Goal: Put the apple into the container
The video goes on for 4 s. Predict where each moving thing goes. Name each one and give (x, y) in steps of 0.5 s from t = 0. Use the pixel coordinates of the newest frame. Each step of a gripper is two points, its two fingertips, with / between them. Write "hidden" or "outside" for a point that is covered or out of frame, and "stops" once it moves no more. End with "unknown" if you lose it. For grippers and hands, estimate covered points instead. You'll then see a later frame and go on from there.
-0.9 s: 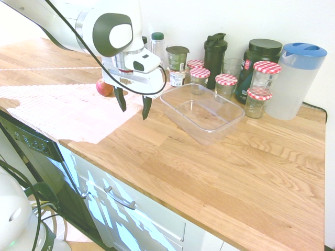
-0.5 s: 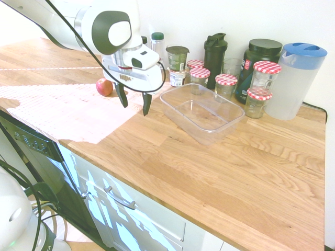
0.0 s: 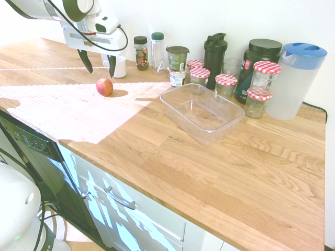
red apple: (104, 87) (104, 87) (104, 84) (104, 82) (121, 59) (163, 74) (183, 92) (189, 102) (195, 112)
gripper: (113, 75)/(93, 71) (109, 80)/(92, 80) (113, 88)/(96, 88) (111, 88)/(97, 88) (128, 57)/(114, 56) (178, 81)/(162, 76) (195, 104)/(180, 98) (205, 118)/(190, 111) (206, 118)/(190, 111)

